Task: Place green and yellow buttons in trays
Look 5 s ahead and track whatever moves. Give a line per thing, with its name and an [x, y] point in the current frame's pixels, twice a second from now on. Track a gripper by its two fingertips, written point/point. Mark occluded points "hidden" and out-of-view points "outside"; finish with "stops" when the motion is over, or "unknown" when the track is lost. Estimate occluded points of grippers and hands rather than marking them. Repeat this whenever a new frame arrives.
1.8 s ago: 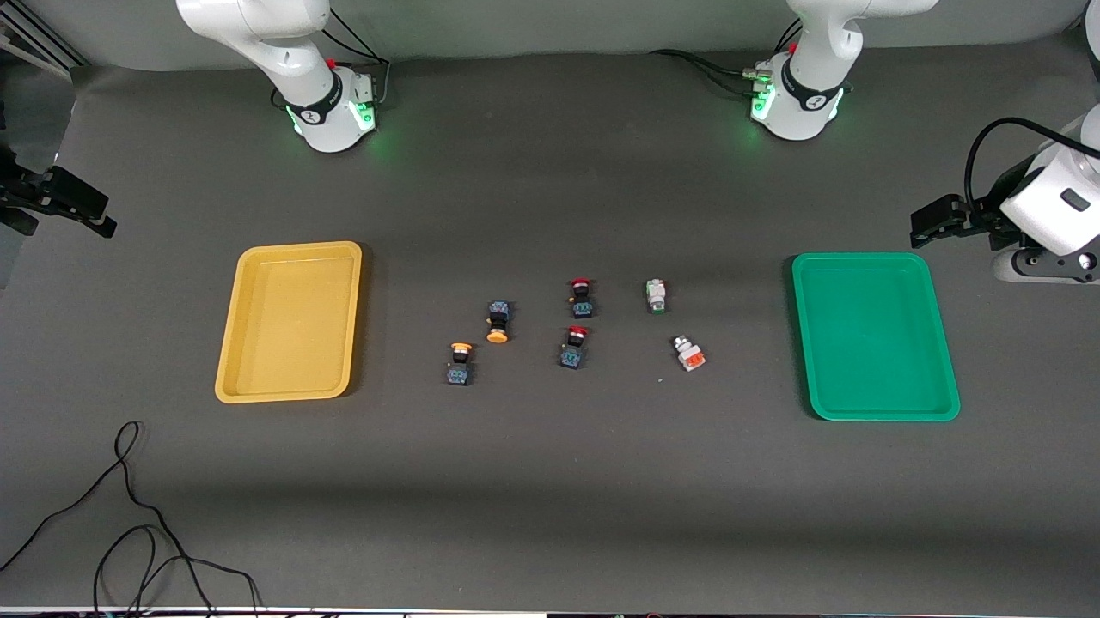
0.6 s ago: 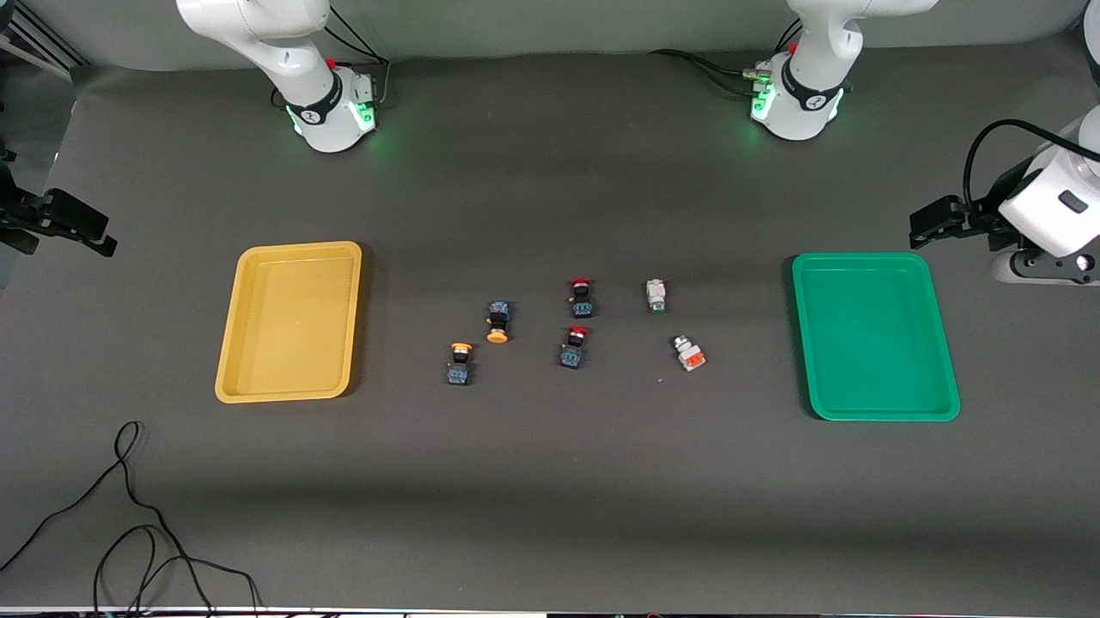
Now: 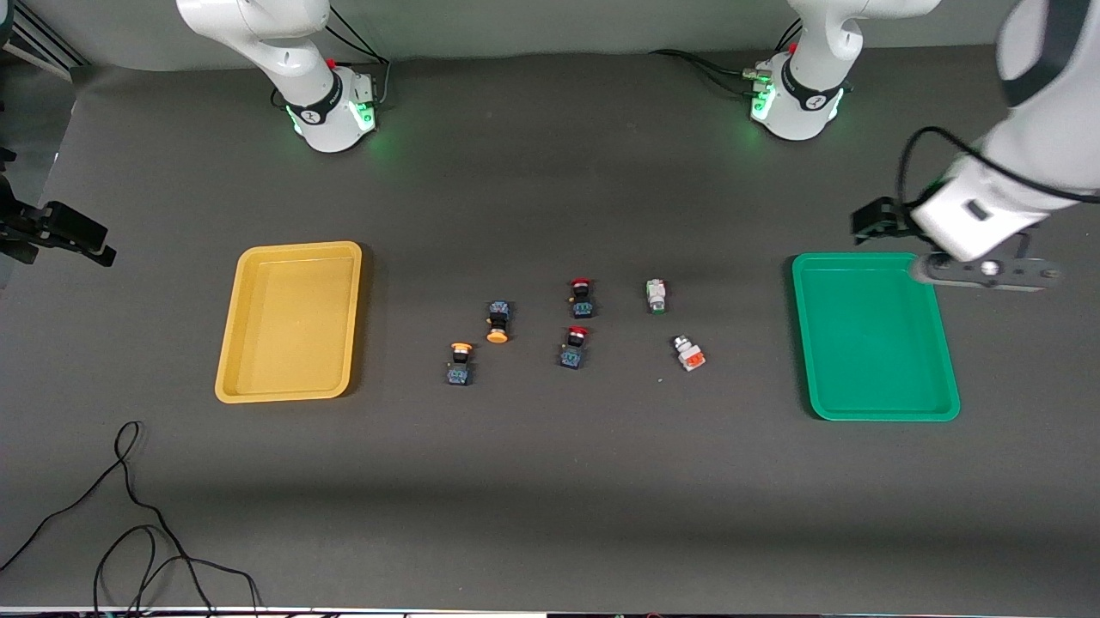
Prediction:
white button with green cap: [655, 295] [655, 295] [655, 295] [655, 295] [655, 295] [655, 295] hidden [687, 295] [788, 309] [852, 332] [844, 342]
robot's left gripper: [858, 239]/[928, 243] [740, 236]/[805, 233] [644, 215]/[701, 211] [634, 240]/[686, 238] [629, 279]/[673, 276] [635, 289]/[674, 286] [645, 297]/[661, 295] [672, 308]/[690, 304] [791, 304]/[811, 301] [850, 330]/[868, 329] [835, 339]/[852, 338]
robot's right gripper: [38, 258]/[109, 261] [47, 264]/[118, 267] [57, 265]/[126, 268] [66, 265]/[135, 267] [69, 262]/[138, 264] [103, 275]/[166, 273] [186, 309]/[245, 305] [277, 344]/[332, 343] [344, 365]/[394, 366] [405, 362]/[451, 366] [431, 371]/[475, 375]

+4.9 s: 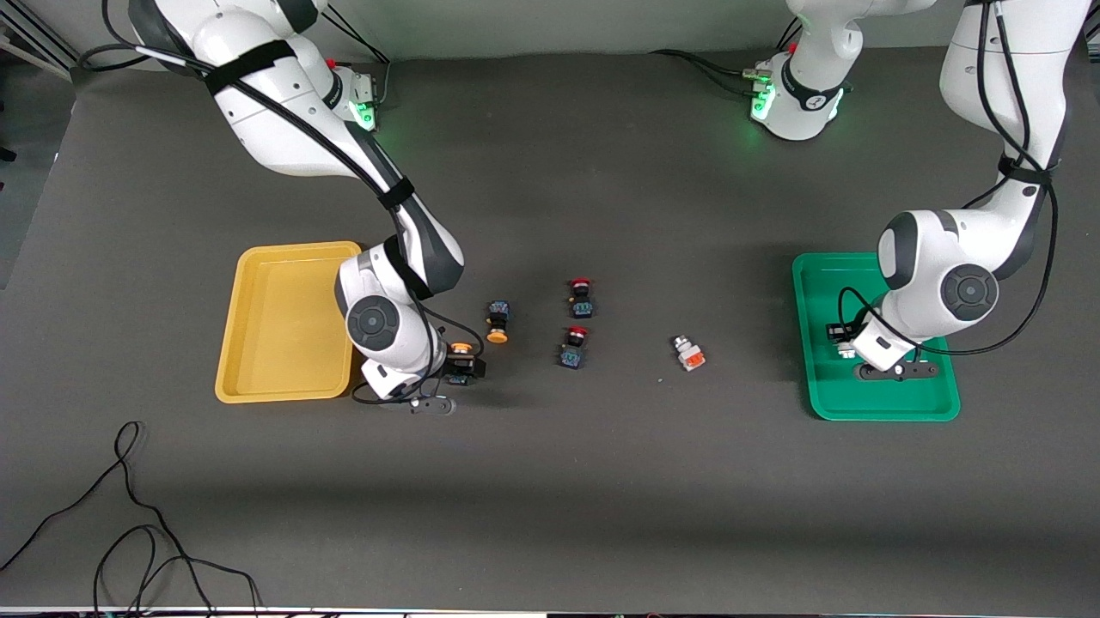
white button with orange label: [689, 354] [689, 354] [689, 354] [689, 354] [689, 354] hidden [682, 359] [684, 355] [755, 322] [898, 300] [902, 318]
black button with yellow cap: [459, 364] [459, 364] [449, 366] [379, 351] [307, 336] [307, 332] [316, 332] stops
robot's left gripper: [835, 339]/[852, 338] [831, 342]/[877, 340] [878, 333]/[937, 329] [756, 328]/[812, 320] [684, 336]/[733, 319] [676, 366]/[717, 346] [676, 368]/[707, 351] [682, 371]/[699, 361] [733, 327]/[756, 321] [889, 313]/[913, 311] [896, 328]/[917, 329]
robot's right gripper: [430, 370]/[474, 374] [442, 373]/[472, 376] [434, 379]/[453, 380] [316, 353]/[339, 352] [276, 348]/[297, 345] [300, 343]/[319, 341] [305, 343]/[327, 341] [289, 334]/[334, 330] [358, 327]/[407, 328] [448, 337]/[495, 343] [478, 329]/[522, 334]

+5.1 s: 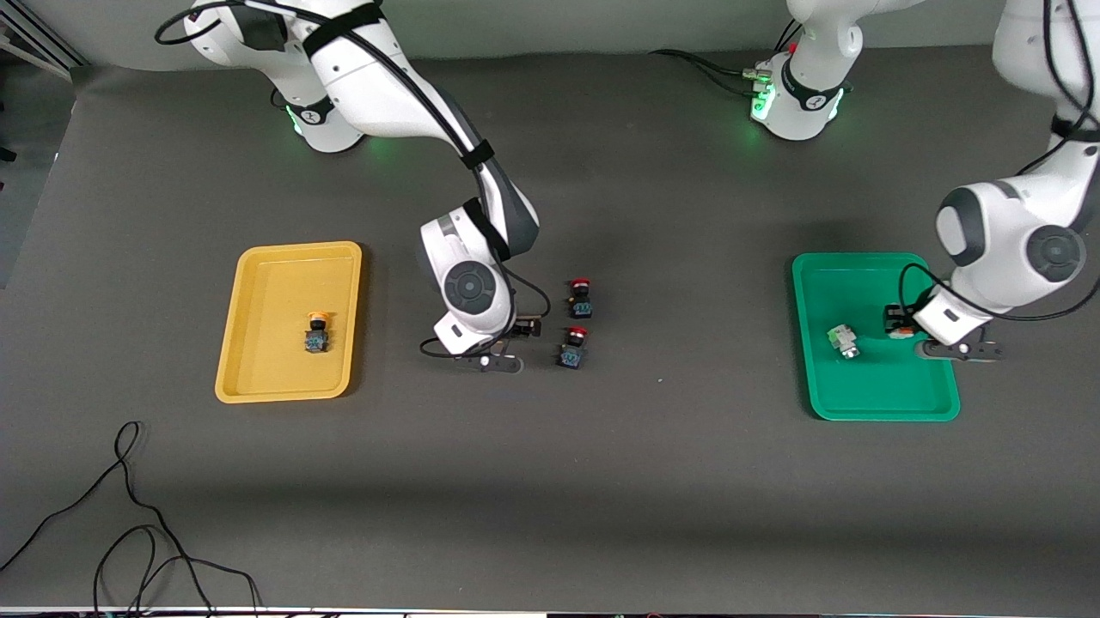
black button with yellow cap: hidden [504, 323] [449, 316] [383, 315] [308, 319] [254, 325] [264, 330] [275, 334] stops
robot's left gripper: [889, 329]/[910, 330] [880, 334]/[923, 335] [949, 319]/[1007, 321] [968, 261]/[1033, 265] [939, 228]/[1009, 228] [922, 221]/[993, 223] [914, 230]/[984, 233] [923, 231]/[997, 232] stops
robot's right gripper: [481, 327]/[524, 332] [489, 326]/[512, 328] [476, 326]/[482, 327] [355, 318]/[360, 318] [257, 327]/[261, 326] [261, 336]/[266, 335] [260, 340]/[280, 336] [249, 343]/[287, 336] [208, 341]/[251, 331] [115, 316]/[170, 308] [27, 283]/[90, 280]

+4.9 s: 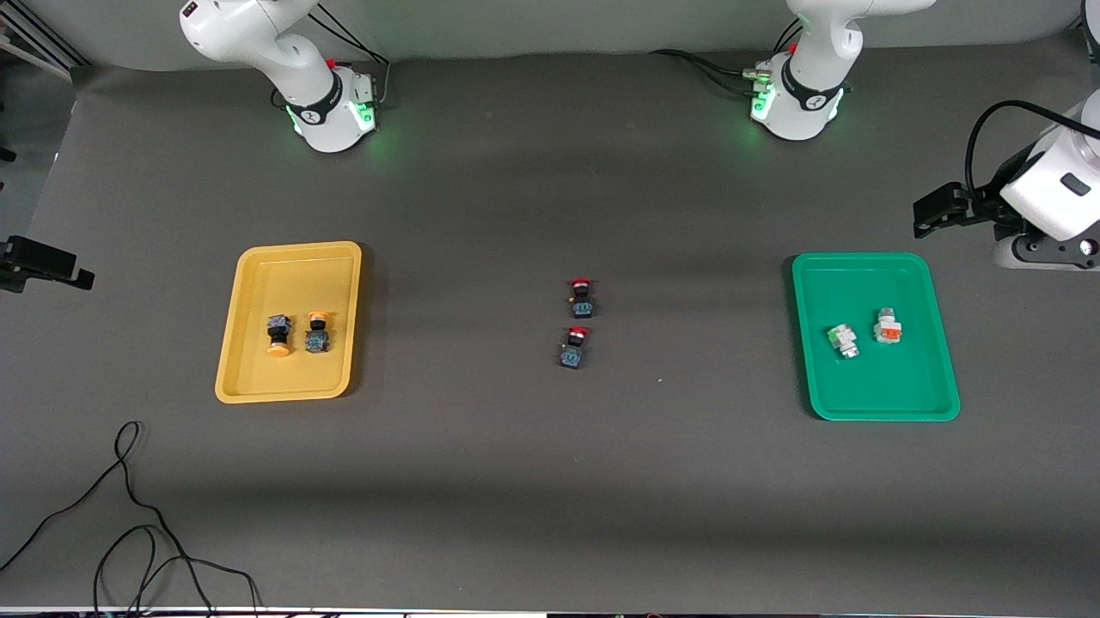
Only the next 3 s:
robot's right gripper: [26, 285]/[90, 282] [52, 282]/[116, 279] [44, 284]/[103, 282] [39, 264]/[101, 261] [47, 258]/[108, 254] [61, 250]/[121, 246] [62, 250]/[122, 247]

